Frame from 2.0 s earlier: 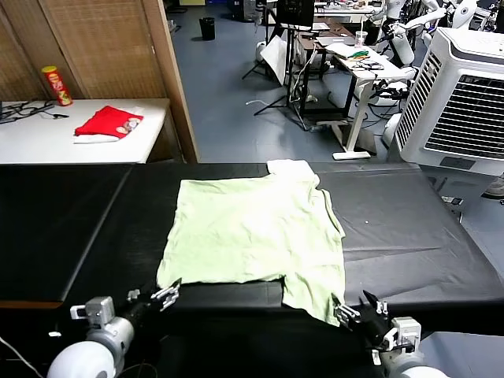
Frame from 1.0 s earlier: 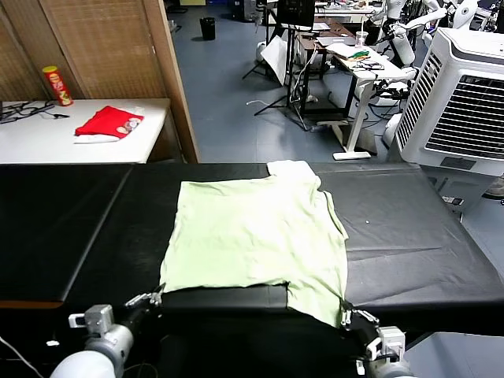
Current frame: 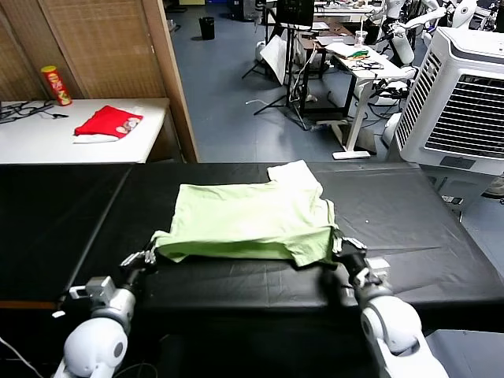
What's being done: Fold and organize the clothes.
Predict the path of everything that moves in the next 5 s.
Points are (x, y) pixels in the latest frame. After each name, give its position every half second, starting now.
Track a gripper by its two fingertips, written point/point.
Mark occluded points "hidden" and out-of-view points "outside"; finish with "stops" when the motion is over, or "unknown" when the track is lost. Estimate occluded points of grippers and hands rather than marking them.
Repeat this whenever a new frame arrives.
light green shirt: (254, 218) (254, 217) (254, 217) (254, 217) (254, 217) (254, 220) (255, 231) (257, 246) stops
robot's left gripper: (157, 240)/(159, 240) (152, 231)/(162, 230) (142, 248)/(170, 245) (152, 256)/(176, 254) (167, 255)/(177, 254) (159, 250)/(161, 251) (152, 258)/(155, 259) (146, 289)/(156, 293) (119, 265)/(152, 270) (134, 208)/(162, 209) (154, 203)/(179, 203)
robot's right gripper: (327, 223)/(325, 223) (323, 222)/(310, 225) (339, 244)/(311, 251) (328, 251)/(313, 254) (323, 253)/(317, 254) (331, 256)/(328, 257) (341, 278)/(338, 278) (351, 293)/(330, 299) (368, 243)/(336, 250) (346, 193)/(319, 196) (325, 180)/(301, 182)

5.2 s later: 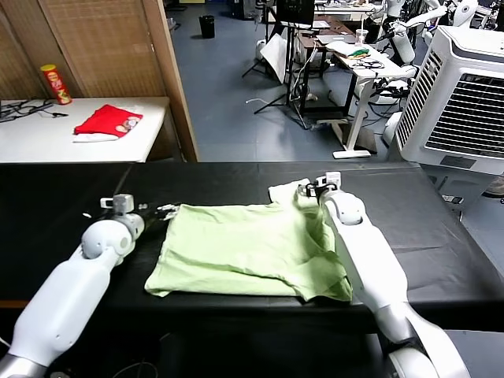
light green shirt: (257, 246) (257, 246) (256, 246) (254, 246) (251, 251) (251, 259) stops
robot's left gripper: (159, 205)/(183, 205) (168, 207)/(191, 208) (183, 208)/(185, 209) (175, 199)/(177, 199) (165, 211)/(167, 212) (158, 233)/(161, 234) (156, 258)/(158, 259) (143, 254)/(171, 260) (150, 232)/(177, 232) (163, 241)/(186, 240) (167, 236)/(170, 236)
robot's right gripper: (322, 183)/(299, 185) (319, 189)/(297, 190) (309, 191)/(304, 191) (312, 182)/(310, 183) (332, 209)/(330, 209) (336, 236)/(333, 236) (337, 251)/(334, 252) (359, 240)/(329, 246) (350, 222)/(322, 225) (338, 225)/(313, 227) (328, 225)/(325, 225)

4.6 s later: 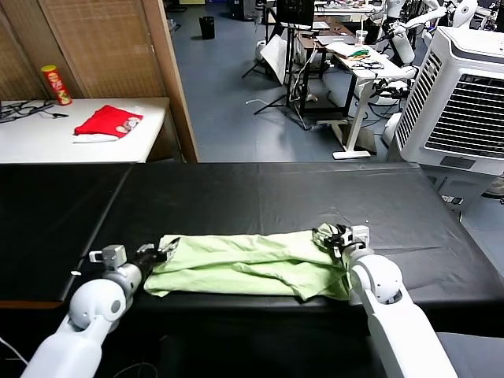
light green shirt: (252, 263) (250, 259) (250, 260) (250, 260) (244, 259) (196, 255) (204, 254) (220, 256) (220, 257) (221, 256) (228, 254)
robot's left gripper: (165, 241)/(184, 240) (167, 235)/(169, 236) (147, 232)/(171, 233) (156, 259)/(183, 261) (171, 261)/(174, 261) (106, 246)/(110, 246) (179, 243)/(182, 244) (238, 249)/(242, 250) (240, 239)/(268, 243) (169, 234)/(199, 238) (159, 243)/(188, 245)
robot's right gripper: (336, 226)/(314, 228) (327, 225)/(323, 225) (346, 223)/(319, 225) (349, 229)/(320, 232) (349, 228)/(320, 231) (351, 228)/(322, 230) (356, 236)/(327, 237) (355, 242)/(325, 243) (324, 237)/(296, 241) (271, 238)/(245, 250) (292, 229)/(264, 237)

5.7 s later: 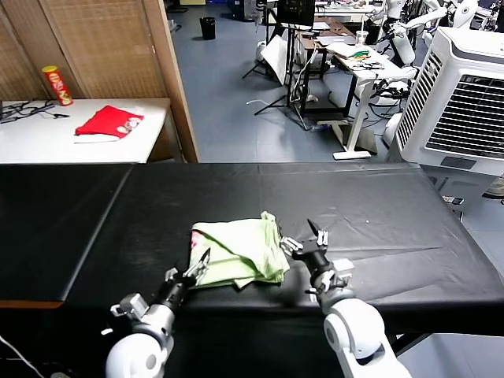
light green shirt: (238, 251) (235, 250) (191, 246) (106, 227) (159, 240) (196, 258) (208, 249) (219, 240) (225, 236) stops
robot's left gripper: (189, 256)/(212, 250) (202, 254)/(207, 252) (156, 242)/(158, 242) (86, 202)/(89, 203) (186, 236)/(189, 237) (214, 244)/(242, 260) (188, 243)/(219, 257) (175, 247)/(208, 260) (163, 251)/(195, 260) (156, 260)/(189, 266) (143, 289)/(177, 293)
robot's right gripper: (307, 221)/(278, 225) (316, 221)/(286, 224) (327, 224)/(296, 227) (326, 226)/(296, 229) (326, 234)/(296, 236) (290, 255)/(263, 259) (257, 255)/(233, 253) (246, 238)/(244, 238) (286, 199)/(269, 209) (328, 236)/(298, 246) (363, 298)/(326, 299)

